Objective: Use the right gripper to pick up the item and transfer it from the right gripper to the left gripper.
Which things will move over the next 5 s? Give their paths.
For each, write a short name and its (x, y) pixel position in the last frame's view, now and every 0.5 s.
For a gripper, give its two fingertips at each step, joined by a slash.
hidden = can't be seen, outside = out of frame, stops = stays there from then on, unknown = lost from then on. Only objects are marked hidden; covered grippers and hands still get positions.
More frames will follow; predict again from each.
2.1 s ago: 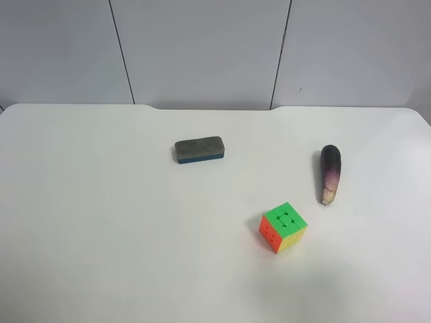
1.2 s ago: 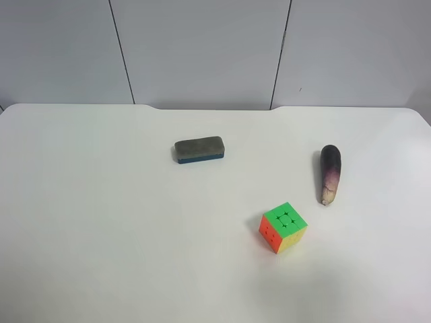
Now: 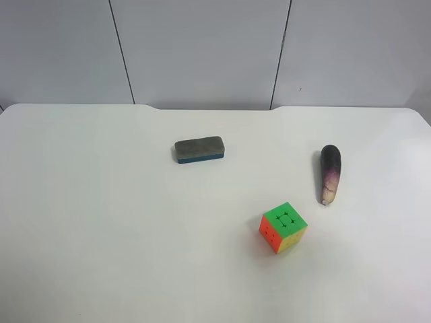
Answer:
purple eggplant: (331, 173) (331, 173) (331, 173) (331, 173) (331, 173) (330, 173) (330, 173) (329, 172) (323, 159) (315, 140) (304, 123)
right gripper: outside (387, 166)/(430, 172) (347, 182)/(408, 188) (329, 191)/(387, 195) (316, 196)/(368, 200) (318, 195)/(358, 198) (320, 193)/(349, 196) (323, 191)/(343, 193) (323, 182)/(339, 181) (320, 168)/(336, 163) (315, 157)/(330, 148)

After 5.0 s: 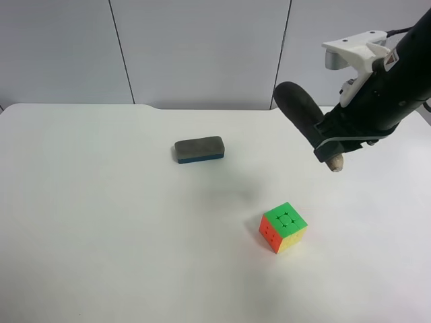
purple eggplant: (307, 122) (268, 127) (229, 132) (201, 136) (188, 138) (182, 138) (178, 137) (170, 135) (161, 132) (154, 129) (148, 125)
left gripper: outside outside outside (36, 161)/(25, 202) (79, 116)/(74, 178) (104, 96)/(100, 168) (119, 87)/(115, 162) (122, 73)/(122, 152) (121, 66)/(123, 148) (122, 67)/(121, 143) (123, 68)/(120, 135)
right gripper: (318, 156)/(333, 147) (287, 166)/(303, 157) (255, 176)/(273, 166) (233, 183)/(252, 172) (223, 187)/(243, 175) (218, 189)/(239, 175) (215, 190)/(236, 175) (208, 191)/(230, 176) (200, 191)/(222, 175) (186, 187)/(208, 172) (171, 182)/(192, 167)

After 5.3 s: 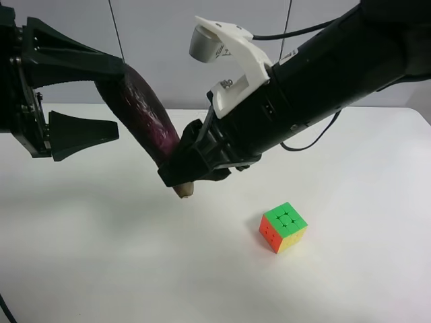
purple eggplant: (144, 124) (139, 129) (135, 138) (135, 139) (135, 139) (135, 139) (135, 139) (135, 139) (135, 143) stops
left gripper: (124, 69)/(119, 131) (137, 82)/(128, 134) (159, 93)/(140, 133) (162, 96)/(147, 126) (160, 98)/(151, 121) (160, 98)/(151, 121) (160, 98)/(151, 121) (160, 98)/(151, 121) (161, 102)/(151, 124) stops
right gripper: (162, 179)/(183, 165) (149, 182)/(171, 165) (143, 190)/(166, 172) (143, 198)/(166, 165) (141, 207)/(166, 158) (167, 216)/(191, 158) (271, 230)/(300, 164) (395, 245)/(410, 161) (428, 299)/(430, 223) (420, 305)/(430, 245) outside

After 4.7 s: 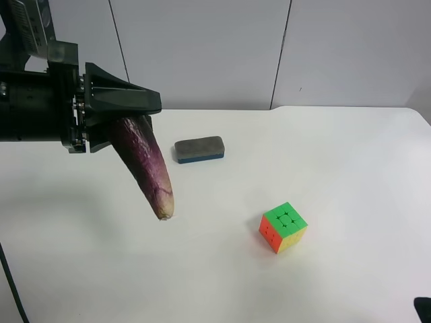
purple eggplant: (135, 143) (134, 143) (125, 142) (115, 141) (74, 153) (64, 170) (67, 175) (75, 175) (84, 175) (87, 176) (87, 177)
left gripper: (161, 102)/(152, 124) (159, 103)/(149, 124) (147, 106)/(133, 124) (133, 109)/(115, 124) (99, 129)/(67, 135) (88, 149)/(55, 151) (88, 155)/(55, 159) (93, 155)/(56, 161) (98, 155)/(57, 163) (97, 146)/(54, 154) (85, 124)/(39, 131)

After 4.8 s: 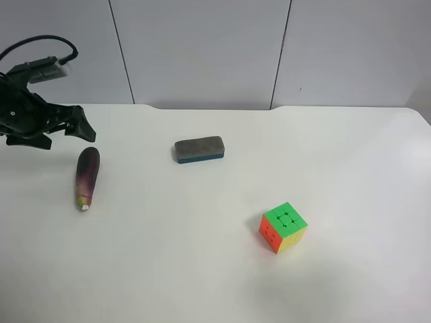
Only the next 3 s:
left gripper: (94, 137)/(51, 145) (71, 104)/(21, 111) outside outside outside outside outside

